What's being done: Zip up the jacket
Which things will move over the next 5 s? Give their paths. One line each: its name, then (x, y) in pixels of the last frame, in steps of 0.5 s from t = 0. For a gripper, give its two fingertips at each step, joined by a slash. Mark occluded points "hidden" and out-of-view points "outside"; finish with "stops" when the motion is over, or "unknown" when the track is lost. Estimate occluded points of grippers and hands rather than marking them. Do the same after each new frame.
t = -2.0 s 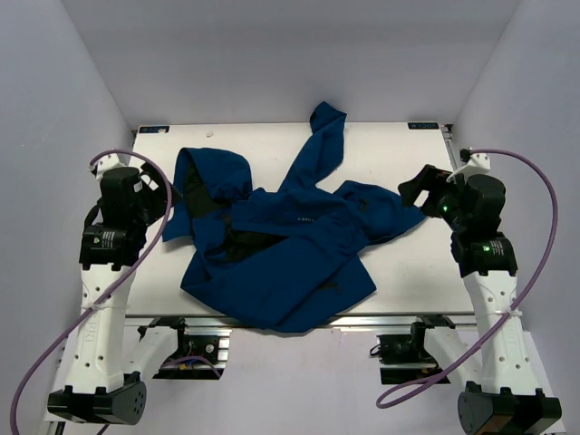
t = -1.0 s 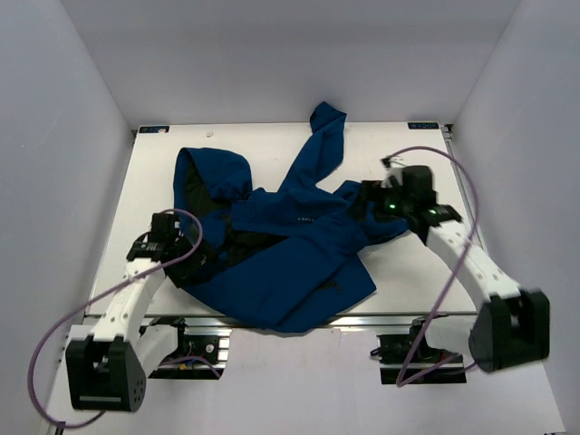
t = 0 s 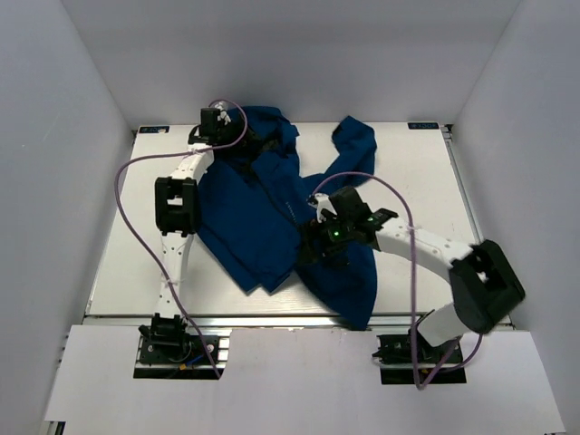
dark blue jacket: (285, 212) (286, 214) (286, 214) (286, 214) (276, 212) (275, 213) (275, 213) (277, 213) (276, 212) (274, 210) (273, 208)
robot's left gripper: (242, 149)/(259, 138) (217, 119)/(241, 109) (261, 251)/(288, 247) (253, 265)/(280, 260) (207, 287)/(234, 271) (207, 253)/(234, 236) (264, 247)/(290, 237) (293, 222)/(294, 222) (273, 198)/(274, 198) (263, 185)/(264, 185) (270, 180)/(292, 176)
robot's right gripper: (298, 261)/(316, 253) (313, 249)/(333, 242) (324, 276)/(345, 270) (328, 280)/(350, 278) (341, 254)/(361, 260) (344, 241)/(363, 239) (333, 263)/(354, 256) (342, 268)/(366, 266) (339, 267)/(362, 264) (337, 266)/(352, 264) (322, 279)/(339, 272)

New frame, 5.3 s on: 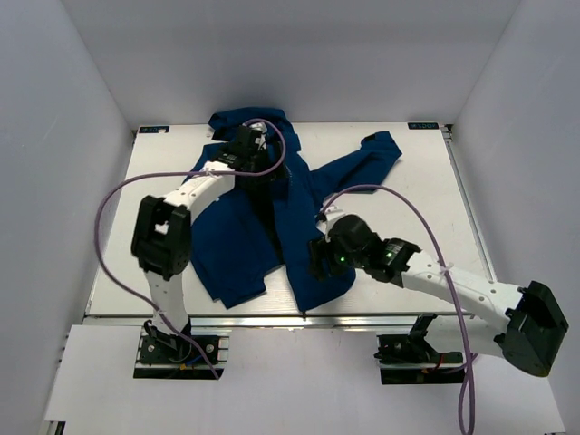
robot's left gripper: (261, 180)/(287, 175) (221, 208)/(249, 199) (216, 235)/(244, 225) (261, 267)/(280, 265) (290, 272)/(300, 275) (294, 279)/(301, 280) (300, 273)/(303, 273) (300, 268)/(301, 268) (299, 269)/(300, 269) stops
robot's right gripper: (307, 272)/(326, 262) (294, 305)/(308, 294) (305, 304)/(305, 304) (304, 282)/(304, 282) (301, 268)/(301, 268) (299, 267)/(299, 267) (299, 267)/(299, 267) (301, 267)/(306, 267) (297, 281)/(306, 279) (294, 278)/(298, 276) (296, 274)/(296, 274)

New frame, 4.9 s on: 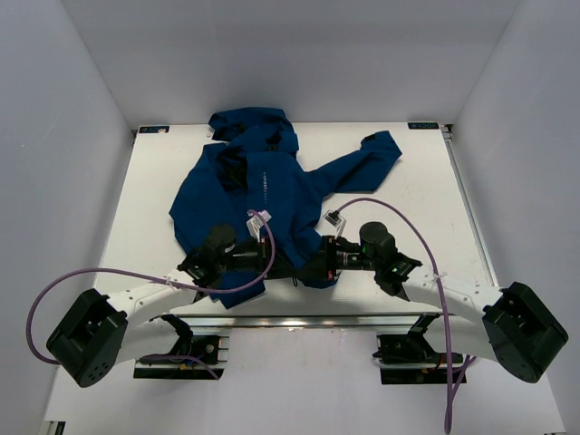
robot's left gripper: (297, 272)/(298, 272) (292, 273)/(296, 275) (295, 268)/(302, 271) (300, 268)/(300, 268) (299, 265)/(299, 265) (299, 264)/(299, 264) (298, 262)/(298, 262) (263, 272)/(286, 268) (264, 271)/(288, 263) (262, 258)/(281, 249) (266, 260)/(278, 255)
robot's right gripper: (294, 274)/(295, 273) (296, 273)/(296, 273) (298, 277)/(298, 277) (298, 277)/(298, 277) (293, 278)/(295, 276) (292, 275)/(293, 274) (293, 272)/(293, 272) (310, 262)/(310, 262) (343, 244)/(343, 244) (336, 250)/(336, 250) (337, 251)/(337, 251)

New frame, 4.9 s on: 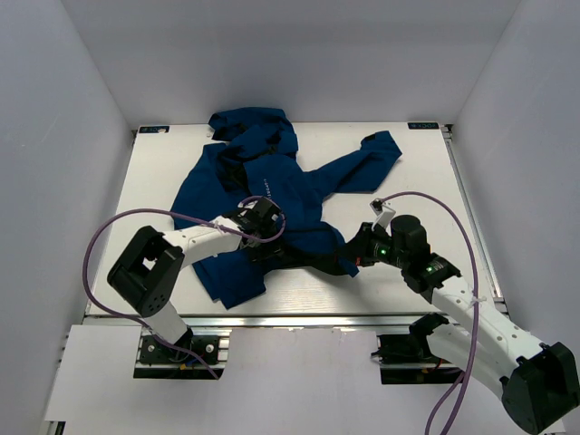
robot's left gripper: (264, 261)/(280, 254) (261, 262)/(286, 252) (250, 266)/(277, 255) (256, 265)/(275, 258) (264, 262)/(265, 262) (267, 261)/(268, 261) (264, 280)/(264, 280) (263, 282)/(270, 280) (263, 280)/(272, 278) (269, 282)/(269, 282) (266, 281)/(266, 280)
robot's right gripper: (336, 251)/(336, 251) (337, 250)/(337, 250) (335, 253)/(335, 253) (335, 253)/(335, 253) (338, 251)/(338, 251) (339, 253)/(339, 253) (340, 255)/(340, 255) (340, 259)/(340, 259) (339, 259)/(339, 259) stops

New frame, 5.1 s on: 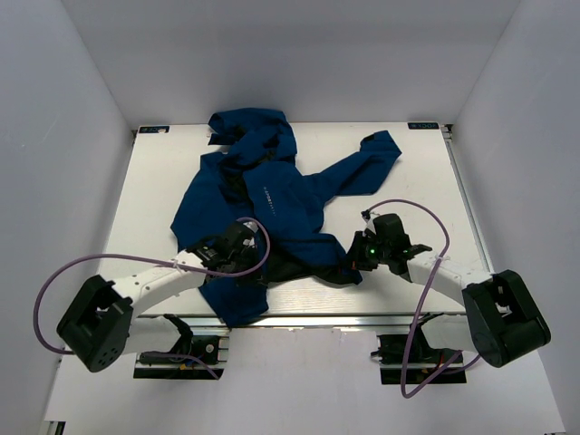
robot's left gripper: (265, 282)/(266, 282) (262, 288)/(272, 287) (265, 287)/(269, 287) (264, 287)/(271, 286) (268, 283)/(268, 283) (259, 266)/(259, 266) (283, 245)/(283, 245) (283, 252)/(283, 252) (284, 255)/(284, 255) (281, 250)/(281, 250) (281, 251)/(281, 251)
robot's right gripper: (340, 264)/(340, 264) (340, 264)/(340, 264) (340, 264)/(340, 264) (340, 265)/(340, 265) (340, 264)/(340, 264) (339, 257)/(339, 257) (304, 247)/(304, 247) (294, 258)/(294, 258) stops

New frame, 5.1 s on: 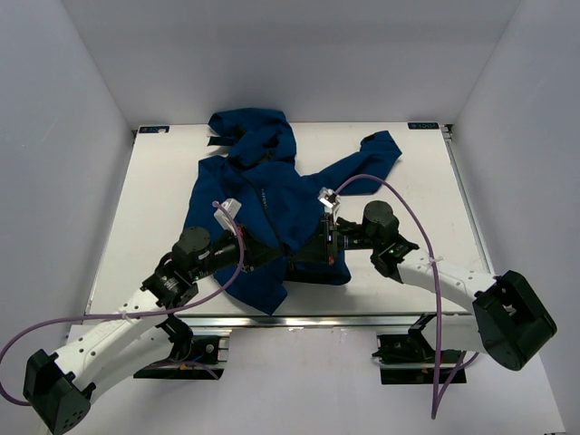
robot's left gripper: (281, 251)/(281, 251) (281, 250)/(281, 250) (282, 250)/(282, 250) (281, 249)/(281, 249) (281, 251)/(281, 251) (282, 250)/(282, 250) (279, 249)/(279, 249) (280, 249)/(280, 249) (279, 249)/(279, 249) (274, 250)/(274, 250) (275, 265)/(275, 265)
robot's right gripper: (291, 257)/(291, 257) (290, 255)/(290, 255) (289, 254)/(289, 254) (290, 254)/(290, 254) (290, 255)/(290, 255) (287, 254)/(287, 254) (287, 249)/(287, 249) (287, 249)/(287, 249) (283, 244)/(283, 244) (278, 239)/(278, 239) (280, 255)/(280, 255)

